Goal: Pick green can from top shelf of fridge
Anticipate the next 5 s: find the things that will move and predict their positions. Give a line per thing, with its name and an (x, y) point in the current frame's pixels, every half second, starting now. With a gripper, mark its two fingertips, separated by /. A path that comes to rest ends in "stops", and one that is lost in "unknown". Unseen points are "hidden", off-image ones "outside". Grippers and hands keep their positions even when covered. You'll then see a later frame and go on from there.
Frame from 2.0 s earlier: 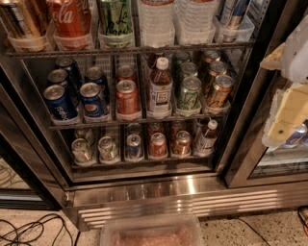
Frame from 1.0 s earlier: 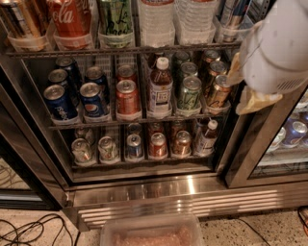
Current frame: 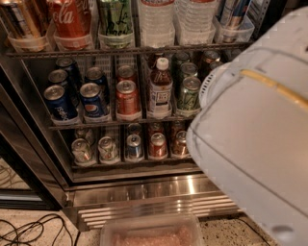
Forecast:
robot gripper with yellow fingers: (219, 120)/(216, 108) (216, 111)/(215, 103) (207, 98)/(208, 93) (195, 80)/(199, 76) (193, 66)/(200, 63) (208, 63)/(215, 62) (206, 63)/(214, 61) (195, 57)/(203, 56) (169, 50)/(177, 49) (143, 42)/(150, 41) (128, 37)/(136, 35)

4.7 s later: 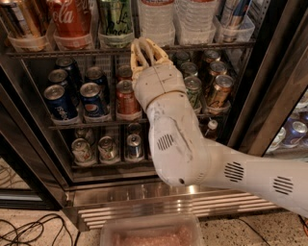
robot gripper with yellow fingers: (135, 39)/(142, 38) (125, 35)/(132, 34) (116, 28)/(124, 26) (105, 18)/(113, 17) (95, 16)/(113, 10) (86, 18)/(117, 6) (77, 20)/(122, 1) (73, 17)/(121, 1) (78, 13)/(126, 0) (84, 11)/(130, 0) (87, 8)/(131, 0)

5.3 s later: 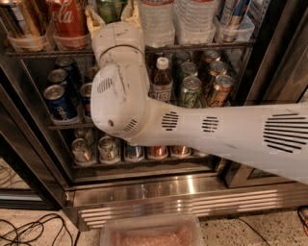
green LaCroix can: (114, 20) (113, 19) (112, 18) (112, 17) (112, 16) (113, 15) (115, 13) (114, 13) (114, 12) (110, 10) (106, 7)
robot gripper with yellow fingers: (89, 6)/(131, 0) (90, 4)/(131, 0) (90, 3)/(131, 0) (90, 2)/(131, 0) (91, 0)/(132, 0) (91, 1)/(132, 0) (93, 1)/(134, 0) (92, 2)/(134, 0) (91, 3)/(133, 0) (88, 4)/(129, 0) (84, 4)/(126, 0)

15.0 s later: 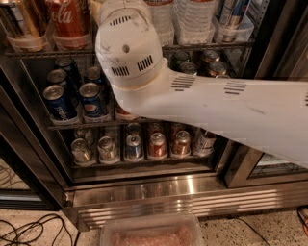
robot gripper with yellow fingers: (89, 0)/(129, 0) (90, 0)/(131, 0) (91, 0)/(132, 0) (92, 0)/(133, 0) (92, 0)/(133, 0) (93, 0)/(134, 0) (94, 0)/(136, 0) (93, 0)/(135, 0) (90, 0)/(132, 0) (89, 1)/(131, 0) (88, 2)/(129, 0)

